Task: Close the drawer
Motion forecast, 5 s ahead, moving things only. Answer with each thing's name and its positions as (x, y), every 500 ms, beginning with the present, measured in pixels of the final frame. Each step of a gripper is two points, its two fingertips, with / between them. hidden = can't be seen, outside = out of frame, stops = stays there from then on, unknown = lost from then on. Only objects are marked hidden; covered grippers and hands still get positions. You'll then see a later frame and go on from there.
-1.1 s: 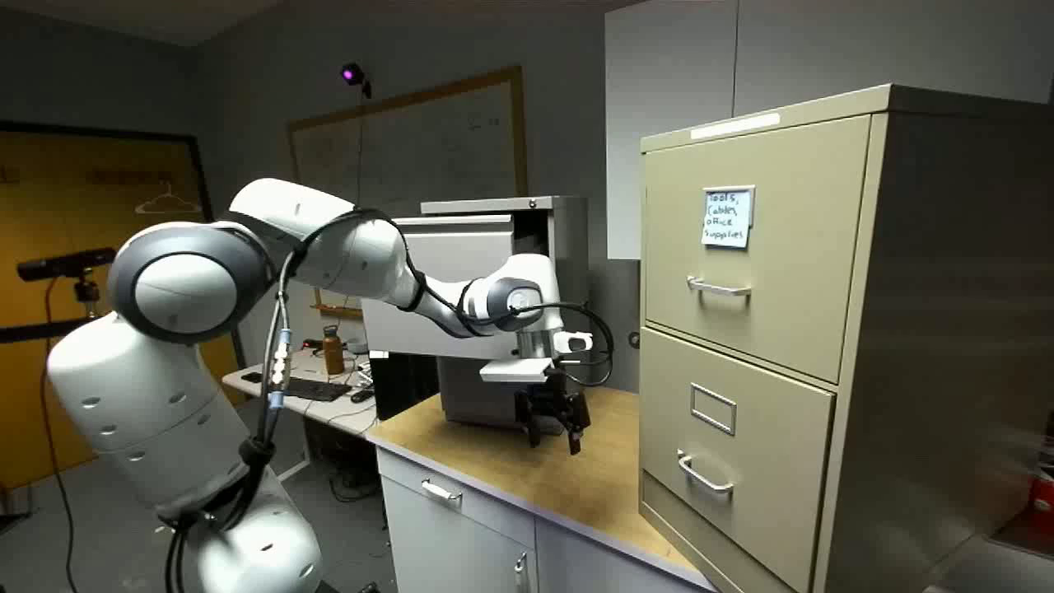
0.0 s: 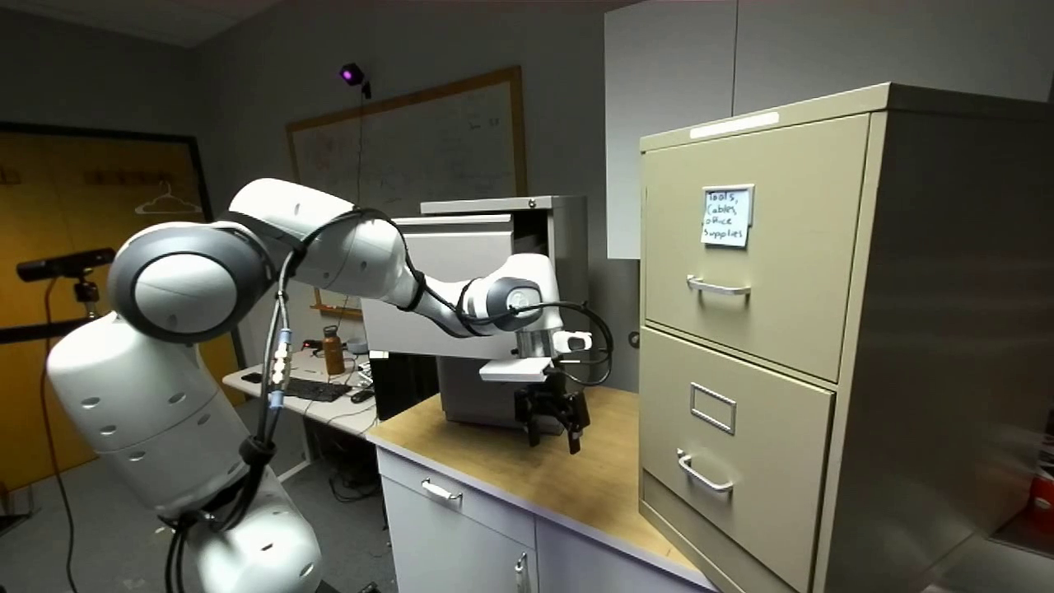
gray cabinet drawer: (451, 285) (451, 285) (451, 285) (451, 285) (451, 285) (455, 283) (460, 281) (471, 276) (482, 273) (490, 270) (498, 268)
gripper: (577, 452)/(539, 446) (572, 426)/(534, 423) (550, 378)/(530, 380) (527, 326)/(527, 326) (521, 316)/(521, 316) (521, 308)/(521, 308) (526, 302)/(526, 302) (536, 295)/(535, 295) (546, 288)/(546, 288) (552, 283)/(552, 283) (555, 281)/(555, 281)

